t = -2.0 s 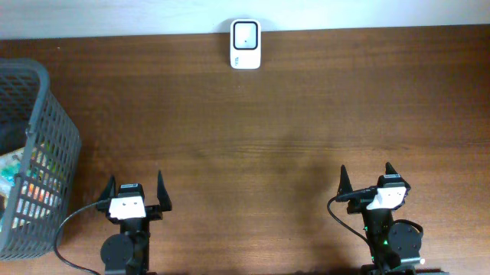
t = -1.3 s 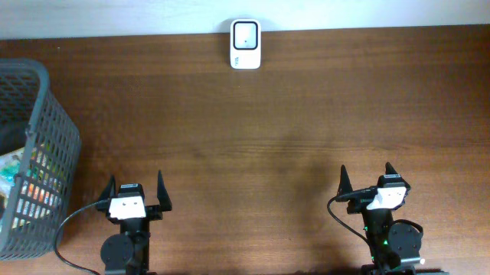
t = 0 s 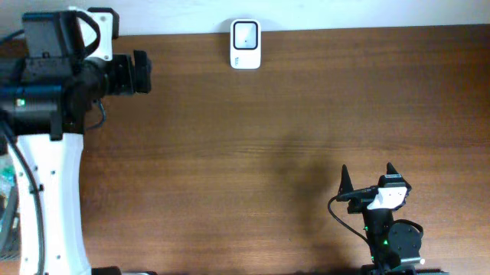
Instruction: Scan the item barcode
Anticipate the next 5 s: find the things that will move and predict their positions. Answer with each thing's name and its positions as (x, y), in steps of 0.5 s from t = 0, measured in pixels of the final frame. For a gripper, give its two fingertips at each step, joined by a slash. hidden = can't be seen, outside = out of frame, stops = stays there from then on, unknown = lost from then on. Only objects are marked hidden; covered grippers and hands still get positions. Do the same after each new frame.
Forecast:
teal tissue pack: (10, 173) hidden hidden hidden (251, 128) (253, 133) (255, 138) (258, 144) stops
orange tissue pack: hidden hidden (40, 195) (40, 195) (40, 195) (40, 195) (40, 195) (40, 195) (47, 178) (83, 95) (204, 134)
robot's left gripper: (100, 62)/(148, 62) outside (7, 186)/(17, 174) (9, 161)/(9, 161) (222, 104)/(222, 104) (224, 121)/(252, 117) outside (9, 197)/(29, 176) (44, 178)/(44, 178) (5, 66)/(5, 66) (234, 122)/(234, 122)

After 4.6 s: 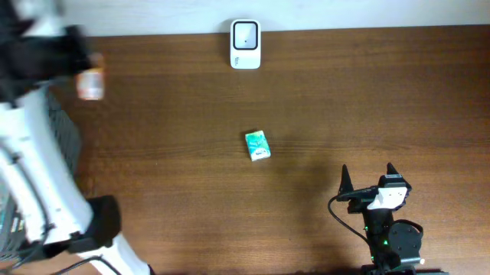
orange tissue pack: (90, 79) (233, 147) (233, 147) (233, 147) (233, 147) (233, 147) (233, 147) stops
green snack pouch: hidden (42, 171) (42, 172) (42, 173) (46, 148) (54, 83) (84, 61) (146, 102) (207, 144) (220, 152) (220, 152)
large yellow snack bag: (17, 185) (17, 185) (17, 185) (17, 185) (17, 185) hidden hidden hidden (17, 185) (17, 185) (40, 171)
robot's left gripper: (90, 53)/(90, 53) (233, 133)/(241, 132) outside/(9, 63) (15, 178)/(36, 155) (39, 183)/(55, 165) (38, 161)/(41, 157) (174, 114)/(177, 113) (209, 157)/(229, 157) outside outside/(22, 185) (12, 184)/(14, 182)

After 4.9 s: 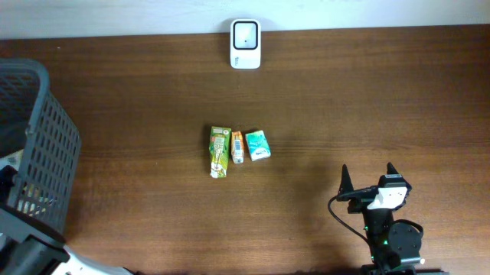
teal tissue pack: (258, 145) (258, 145) (258, 145) (260, 145) (262, 145) (262, 145) (263, 145) (271, 144) (279, 143) (284, 142) hidden
green snack pouch: (220, 152) (220, 152) (220, 152) (228, 154) stops
large yellow snack bag: (17, 185) (135, 116) (178, 134) (191, 141) (189, 144) (181, 141) stops
robot's left gripper: (18, 199)/(21, 196) (75, 55)/(84, 52) (185, 129)/(185, 129) (189, 129)/(189, 129) (211, 139)/(211, 139) (31, 99)/(78, 77) (29, 103)/(76, 81) stops
robot's right gripper: (345, 165)/(386, 163) (345, 165)/(386, 163) (345, 165)/(386, 163) (345, 165)/(386, 163) (345, 165)/(386, 163) (341, 166)/(382, 162) (299, 134)/(327, 124) (264, 132)/(279, 133) (265, 148)/(265, 148) (285, 142)/(285, 142) (298, 132)/(298, 132)

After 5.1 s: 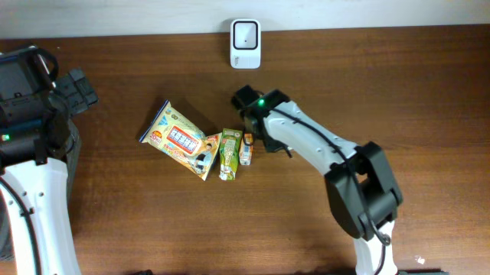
teal tissue pack: hidden (271, 153) (268, 146) (260, 113) (249, 56) hidden (250, 17) (312, 75) (369, 127) (376, 128) (376, 128)
orange tissue pack: (246, 149) hidden (247, 150) (246, 150) (246, 150) (246, 150) (246, 150) (246, 150) (246, 156) (245, 166) (247, 167)
robot's right gripper: (292, 136)/(292, 136) (252, 131)/(270, 127) (271, 156)/(274, 155) (263, 91)/(263, 91) (242, 85)/(242, 85) (246, 27)/(246, 27) (254, 31)/(254, 31) (361, 91)/(362, 91) (356, 116)/(370, 121) (231, 145)/(244, 145) (233, 164)/(255, 163)

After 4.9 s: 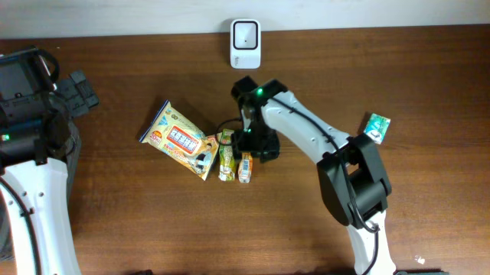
orange tissue pack: (245, 167) (260, 167) (277, 147) (273, 144) (266, 119) (273, 61) hidden hidden hidden (337, 117) (362, 127)
robot's right gripper: (235, 160)/(259, 159) (257, 160)/(261, 159) (265, 146)/(277, 141) (275, 147)/(287, 148) (253, 107)/(253, 107) (273, 76)/(273, 76) (251, 18)/(251, 18) (257, 23)/(257, 23) (254, 36)/(254, 36) (354, 129)/(354, 129) (340, 94)/(360, 100)

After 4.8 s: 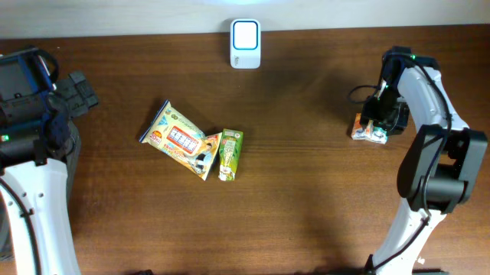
green snack pouch: (230, 155) (230, 155) (235, 149) (242, 136) (252, 99) (256, 56) (251, 17) (260, 21) (232, 19) (291, 83) (346, 126)
robot's right gripper: (363, 125)/(383, 130) (226, 142)/(246, 140) (237, 162)/(250, 160) (242, 158)/(243, 158) (255, 105)/(255, 106) (259, 62)/(261, 61) (271, 22)/(272, 20) (271, 17)/(271, 16) (256, 33)/(256, 32) (296, 118)/(296, 118) (345, 130)/(365, 132)

